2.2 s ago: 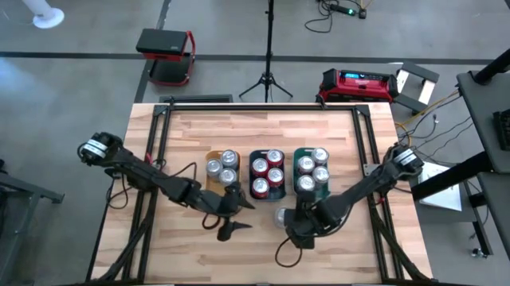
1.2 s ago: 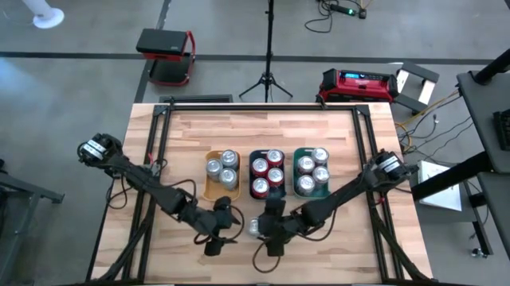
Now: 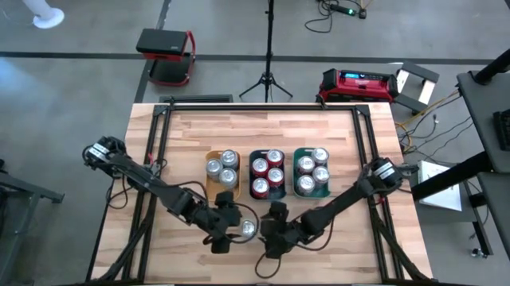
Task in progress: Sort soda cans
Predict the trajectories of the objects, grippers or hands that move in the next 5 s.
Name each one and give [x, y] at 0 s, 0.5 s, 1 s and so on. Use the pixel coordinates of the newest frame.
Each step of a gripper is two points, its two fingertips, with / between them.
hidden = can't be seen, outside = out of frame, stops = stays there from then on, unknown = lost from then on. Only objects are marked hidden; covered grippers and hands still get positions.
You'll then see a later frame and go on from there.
silver soda can: [248, 229] hidden hidden hidden hidden hidden hidden [213, 171] hidden hidden hidden
left gripper: [242, 236]/[244, 219] [240, 235]/[242, 220] [238, 230]/[241, 215] [242, 215]/[245, 201] [249, 218]/[253, 203] [247, 218]/[251, 203] [230, 201]/[236, 188] [212, 182]/[219, 169] [215, 188]/[222, 175] [217, 191]/[224, 178] [218, 193]/[224, 179]
right gripper: [257, 238]/[260, 218] [246, 230]/[250, 219] [246, 232]/[250, 219] [246, 236]/[250, 218] [246, 238]/[251, 218] [248, 241]/[252, 220] stops

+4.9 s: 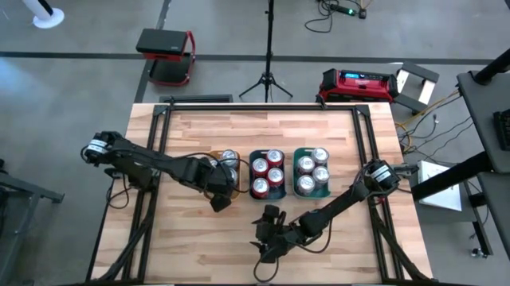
left gripper: [219, 193]/[226, 180] [213, 191]/[220, 177] [200, 184]/[206, 169] [202, 190]/[207, 175] [204, 194]/[208, 179] [206, 195]/[210, 180] [206, 196]/[210, 180] [204, 196]/[209, 180] [201, 190]/[204, 171] [198, 178]/[195, 158] [193, 168]/[191, 145]
right gripper: [249, 242]/[251, 223] [249, 242]/[251, 222] [250, 241]/[252, 222] [250, 240]/[252, 222] [251, 239]/[252, 223] [251, 238]/[253, 223] [251, 238]/[253, 223] [251, 238]/[252, 223] [247, 236]/[248, 221] [241, 234]/[242, 218] [233, 216]/[236, 201]

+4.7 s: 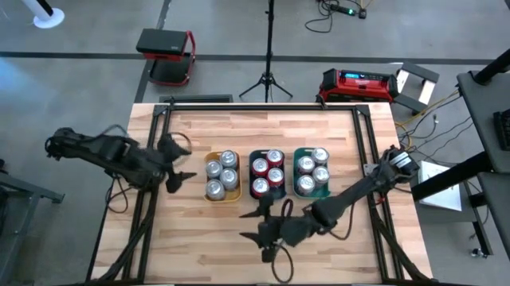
left gripper: [197, 174]/[191, 153] [190, 164]/[190, 141] [190, 168]/[190, 145] [191, 169]/[191, 147] [194, 168]/[193, 147] [197, 168]/[194, 146] [198, 169]/[195, 147] [200, 171]/[198, 150] [203, 176]/[202, 155] [203, 178]/[203, 158] [203, 179]/[204, 159]
right gripper: [239, 234]/[239, 217] [229, 204]/[233, 191] [245, 184]/[247, 172] [267, 172]/[267, 162] [293, 165]/[293, 159] [319, 159]/[319, 156] [325, 160]/[325, 158] [320, 164]/[320, 162] stops

